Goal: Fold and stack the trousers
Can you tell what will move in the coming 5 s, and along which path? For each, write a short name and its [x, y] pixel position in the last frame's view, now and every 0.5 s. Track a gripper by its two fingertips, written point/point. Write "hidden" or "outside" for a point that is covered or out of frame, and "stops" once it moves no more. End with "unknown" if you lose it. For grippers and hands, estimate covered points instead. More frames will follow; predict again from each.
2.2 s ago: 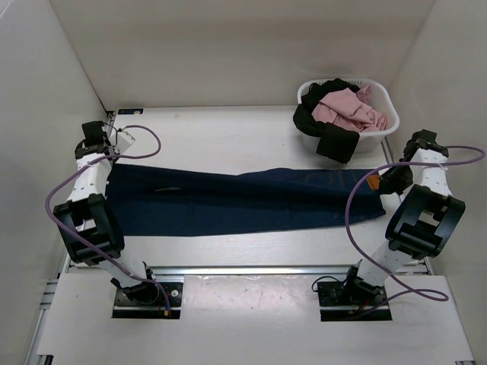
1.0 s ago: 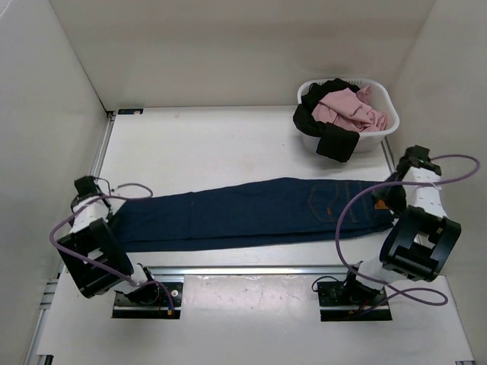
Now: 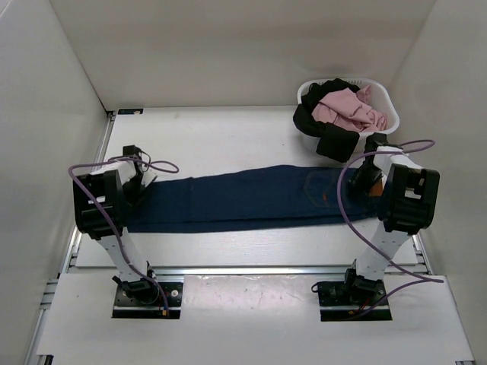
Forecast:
dark blue jeans: [256, 200] [258, 196] [255, 196] [249, 199] [237, 201] [223, 204] [214, 210] [205, 220] [201, 220] [199, 220] [223, 209]
robot's left gripper: [114, 203]/[127, 213] [121, 202]/[135, 210] [122, 205]/[137, 213] [126, 205]/[140, 214] [132, 207]/[146, 216] [127, 205]/[141, 215] [111, 204]/[128, 215] [110, 203]/[127, 214] [93, 192]/[112, 203] [112, 200]/[131, 210] [119, 206]/[138, 215]
robot's right gripper: [351, 194]/[353, 196] [366, 192]/[379, 214] [371, 199]/[371, 200] [386, 195]/[386, 196] [301, 174]/[302, 174] [238, 200]/[239, 200] [224, 210]/[225, 209] [188, 234]/[203, 214] [254, 191]/[279, 192] [257, 212]/[272, 218] [302, 205]/[302, 205]

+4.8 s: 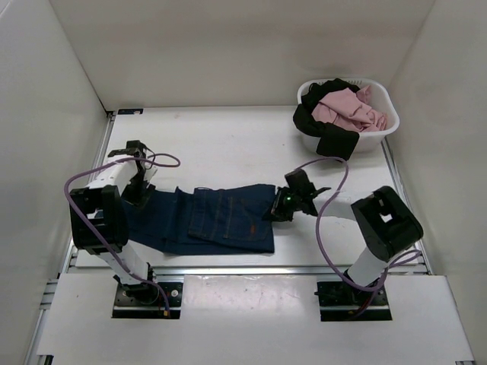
dark blue jeans: [198, 220] [254, 196] [266, 185] [261, 185] [272, 181] [285, 189] [290, 191] [280, 191] [263, 191] [248, 192] [249, 192]
robot's left gripper: [115, 205]/[134, 214] [146, 202]/[162, 212] [174, 191]/[188, 201] [177, 190]/[192, 199] [177, 190]/[191, 199] [183, 187]/[196, 198] [188, 189]/[201, 200] [187, 188]/[200, 200] [186, 188]/[199, 199] [159, 188]/[175, 194] [176, 174]/[191, 183]
robot's right gripper: [265, 217]/[265, 217] [326, 163]/[326, 163] [283, 150]/[283, 150] [268, 152]/[268, 152] [328, 145]/[328, 145] [342, 154]/[342, 154] [337, 159]/[337, 159] [346, 155]/[346, 155] [273, 154]/[273, 154] [202, 173]/[218, 173] [262, 176]/[283, 181]

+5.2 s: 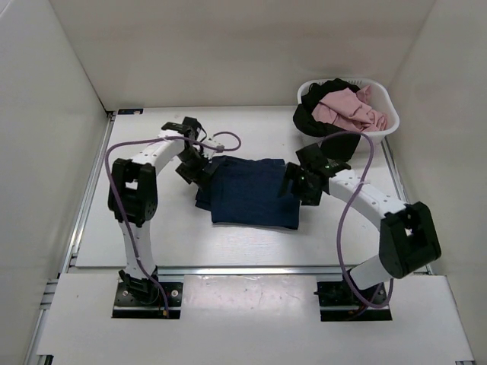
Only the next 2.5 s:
dark blue jeans: [249, 192] [243, 192] [234, 192] stops
robot's left gripper: [192, 184]/[207, 193] [191, 204]/[205, 212] [176, 195]/[193, 202] [128, 152]/[153, 161] [40, 176]/[75, 171] [41, 177]/[76, 171]
robot's right gripper: [280, 194]/[301, 202] [278, 194]/[279, 194] [267, 191]/[280, 195] [309, 156]/[336, 164] [344, 165]/[375, 174] [349, 166]/[381, 174]

